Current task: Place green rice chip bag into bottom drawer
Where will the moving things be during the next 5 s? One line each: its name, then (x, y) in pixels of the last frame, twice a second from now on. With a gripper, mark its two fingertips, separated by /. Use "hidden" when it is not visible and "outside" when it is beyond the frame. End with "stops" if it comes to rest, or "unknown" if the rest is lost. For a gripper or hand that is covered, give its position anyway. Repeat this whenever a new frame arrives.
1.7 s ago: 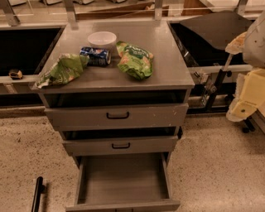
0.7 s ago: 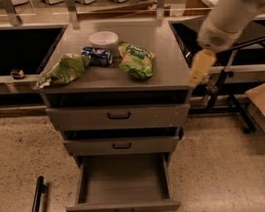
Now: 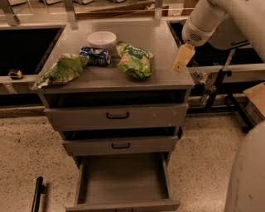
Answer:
green rice chip bag: (135, 60) (135, 60) (135, 61) (133, 63) (131, 65) (130, 64) (137, 63) (150, 67) (155, 78) (155, 84) (155, 85)
robot gripper with yellow fingers: (176, 71)/(184, 36) (160, 75)/(163, 39) (148, 81)/(146, 43) (138, 87)/(132, 49) (135, 88)/(128, 54) (139, 74)/(131, 52) (151, 69)/(142, 49) (166, 74)/(157, 54) (171, 87)/(161, 68) (171, 96)/(160, 78) (169, 100)/(159, 81)

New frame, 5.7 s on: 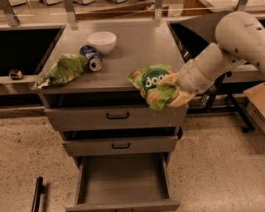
green rice chip bag: (154, 86) (155, 91) (156, 106) (155, 121) (154, 136) (153, 151) (152, 157) (151, 161) (151, 169) (147, 176) (147, 178)
robot gripper with yellow fingers: (167, 104)/(158, 85) (170, 107)/(160, 88) (174, 119)/(162, 99) (172, 132)/(161, 113) (170, 144)/(160, 127) (166, 157)/(159, 142) (162, 162)/(157, 148) (160, 165)/(156, 152) (158, 173)/(155, 161) (154, 180)/(152, 169) (154, 183)/(152, 171)

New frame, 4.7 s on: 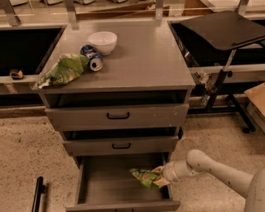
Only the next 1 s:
green rice chip bag: (146, 178) (147, 181) (146, 189)
robot gripper with yellow fingers: (153, 182)/(152, 171) (154, 184)/(152, 172) (154, 188)/(151, 173)

